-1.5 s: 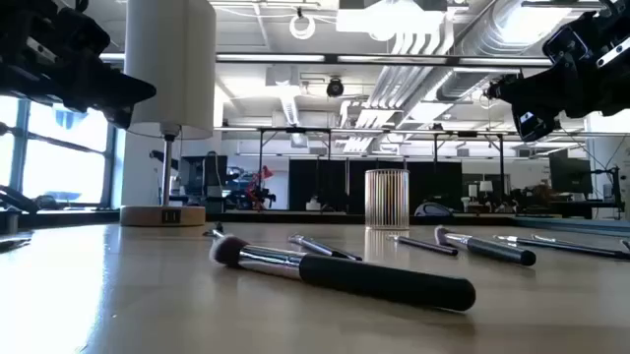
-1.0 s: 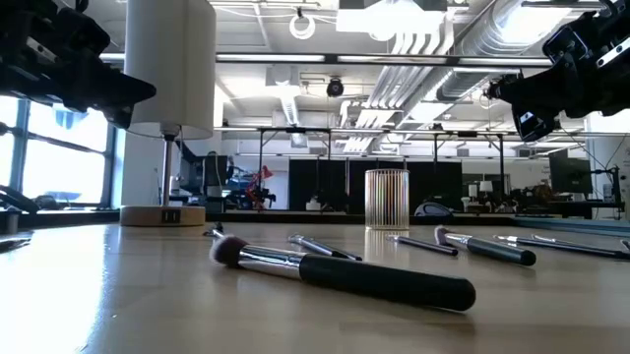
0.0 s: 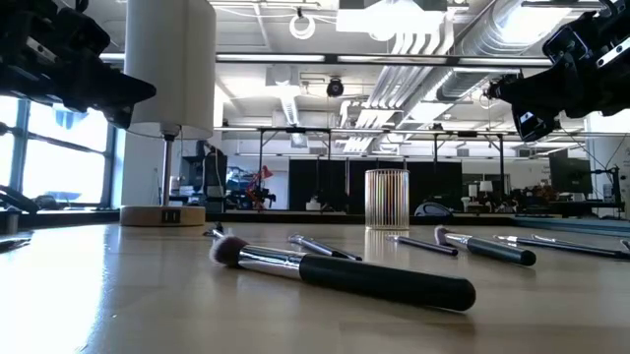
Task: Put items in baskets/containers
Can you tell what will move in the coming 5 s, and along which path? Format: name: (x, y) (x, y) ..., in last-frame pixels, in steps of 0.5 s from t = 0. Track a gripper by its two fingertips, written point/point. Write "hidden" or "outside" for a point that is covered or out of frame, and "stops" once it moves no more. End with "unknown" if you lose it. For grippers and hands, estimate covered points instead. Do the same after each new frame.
thin black makeup brush: (8, 245) (8, 245) (8, 245) (8, 245) (8, 245) (8, 245) (8, 245) (8, 245) (87, 223) (186, 195) (235, 181)
robot's left gripper: (153, 90)/(153, 90) (160, 94)/(159, 94) (157, 77)/(157, 77) (227, 55)/(227, 55) (69, 129)/(72, 130) (11, 214)/(43, 217) (9, 246)/(45, 247) (38, 245)/(47, 245) (113, 214)/(113, 214) (200, 136)/(200, 136) (242, 122)/(242, 122)

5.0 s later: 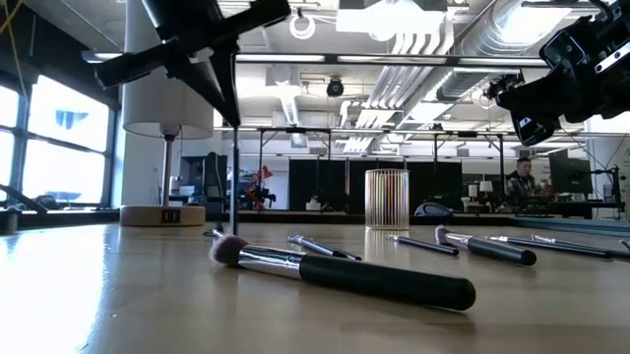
thin black makeup brush: (235, 181) (286, 154) (337, 127) (369, 125) (372, 160) (375, 188) stops
robot's left gripper: (242, 122)/(242, 122) (293, 83)/(293, 83) (357, 66)/(357, 66) (356, 75)/(356, 75) (369, 103)/(369, 103) (378, 121)/(383, 117) (411, 59)/(415, 55) (397, 53)/(398, 53) (237, 61)/(237, 61) (172, 49)/(172, 49) (168, 62)/(168, 62)
robot's right gripper: (499, 101)/(499, 101) (499, 101)/(499, 101) (499, 101)/(499, 101) (499, 101)/(499, 101) (499, 101)/(499, 101) (499, 101)/(499, 101) (499, 101)/(499, 101) (499, 100)/(499, 100) (477, 71)/(477, 71) (506, 126)/(506, 126) (597, 206)/(597, 206)

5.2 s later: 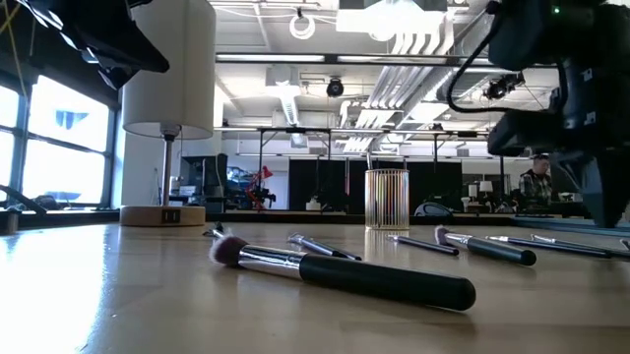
slim black makeup brush: (627, 245) (627, 245) (627, 245) (627, 245) (627, 245) (584, 204) (468, 132) (398, 143) (385, 181) (388, 193) (388, 193)
robot's left gripper: (169, 63)/(169, 63) (168, 65)/(168, 65) (168, 65)/(168, 65) (168, 65)/(168, 65) (168, 65)/(168, 65) (170, 63)/(170, 63) (193, 43)/(193, 43) (218, 63)/(218, 63) (216, 83)/(226, 69) (241, 59)/(252, 46) (224, 136)/(247, 130)
robot's right gripper: (612, 227)/(612, 227) (627, 231)/(627, 231) outside (621, 231)/outside (625, 260)/outside (529, 183)/(529, 183) (445, 101)/(445, 101) (377, 98)/(377, 98) (385, 125)/(387, 128) (454, 110)/(454, 111) (542, 158)/(542, 158)

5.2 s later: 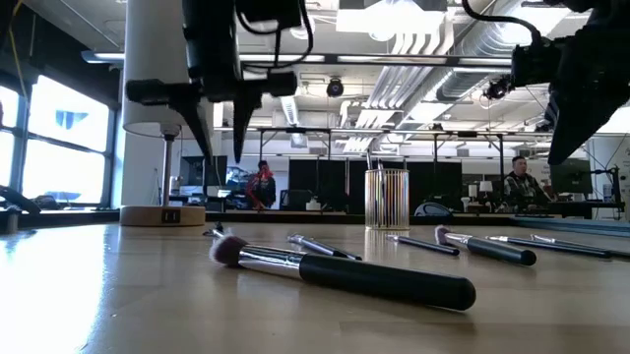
small black makeup brush: (216, 232) (216, 232) (222, 233) (230, 235) (334, 121) (418, 54) (413, 99) (386, 149) (381, 171) (380, 185) (386, 186)
robot's left gripper: (214, 167)/(238, 165) (206, 217)/(230, 220) (203, 249)/(219, 252) (239, 231)/(241, 231) (352, 126)/(354, 125) (428, 15)/(429, 14) (421, 57)/(422, 57) (384, 122)/(387, 121) (391, 125)/(399, 121) (412, 61)/(422, 54) (340, 124)/(340, 124)
robot's right gripper: (553, 164)/(553, 164) (565, 165)/(565, 165) (564, 164)/(563, 164) (561, 162)/(561, 162) (555, 160)/(555, 160) (551, 151)/(551, 152) (530, 151)/(530, 151) (519, 155)/(520, 155) (521, 157)/(522, 157) (535, 164)/(535, 164) (512, 151)/(512, 151)

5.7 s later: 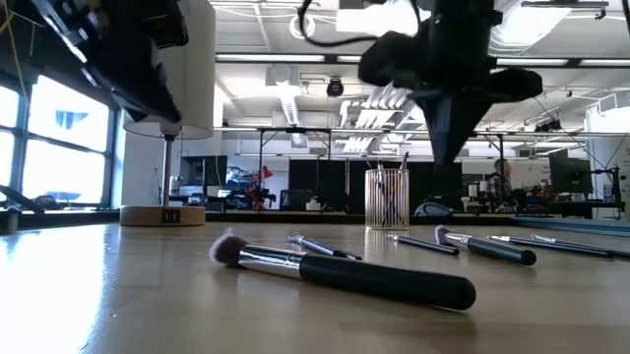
thick black makeup brush: (485, 247) (462, 211) (440, 176) (417, 141) (399, 126) (394, 171) (388, 193) stops
large round-headed makeup brush: (344, 273) (344, 273) (344, 273) (344, 273) (344, 273) (344, 273) (344, 273) (344, 273) (311, 288) (325, 264) (367, 142)
robot's left gripper: (181, 115)/(181, 115) (157, 119)/(157, 119) (157, 121)/(157, 121) (217, 86)/(217, 81) (290, 87)/(301, 63) (326, 94)/(339, 84) (310, 86)/(324, 76) (246, 159)/(269, 150) (224, 253)/(251, 246) (249, 276)/(261, 272) (306, 159)/(307, 159)
robot's right gripper: (446, 163)/(448, 163) (449, 229)/(467, 227) (440, 205)/(441, 205) (393, 103)/(393, 103) (393, 96)/(393, 96) (388, 122)/(391, 125) (424, 88)/(423, 98) (478, 117)/(475, 121) (490, 120)/(486, 125) (500, 120)/(495, 125) (510, 123)/(504, 128)

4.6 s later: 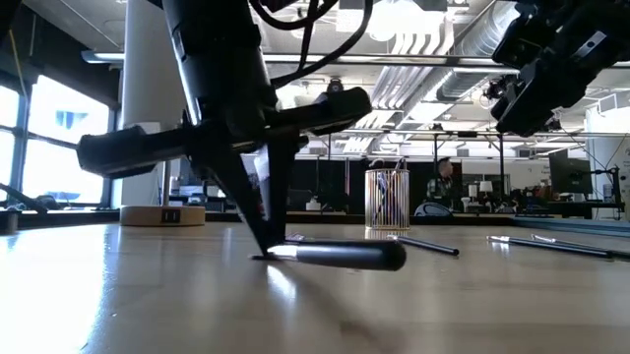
large round-headed makeup brush: (335, 254) (373, 106) (388, 99) (396, 113) (384, 123) (377, 166) (382, 189) stops
robot's left gripper: (262, 272)/(266, 271) (320, 114)/(321, 114) (409, 31)/(410, 31) (412, 65)/(412, 65) (379, 81)/(379, 81) (372, 125)/(377, 123) (394, 86)/(408, 79) (403, 122)/(404, 121) (281, 104)/(281, 104) (241, 126)/(241, 126) (234, 132)/(234, 132)
robot's right gripper: (503, 123)/(499, 128) (509, 122)/(504, 127) (500, 100)/(495, 107) (460, 79)/(460, 84) (451, 79)/(453, 84) (451, 80)/(452, 86) (453, 81)/(454, 87) (478, 121)/(478, 121) (494, 142)/(494, 142) (523, 199)/(535, 197) (527, 242)/(539, 241)

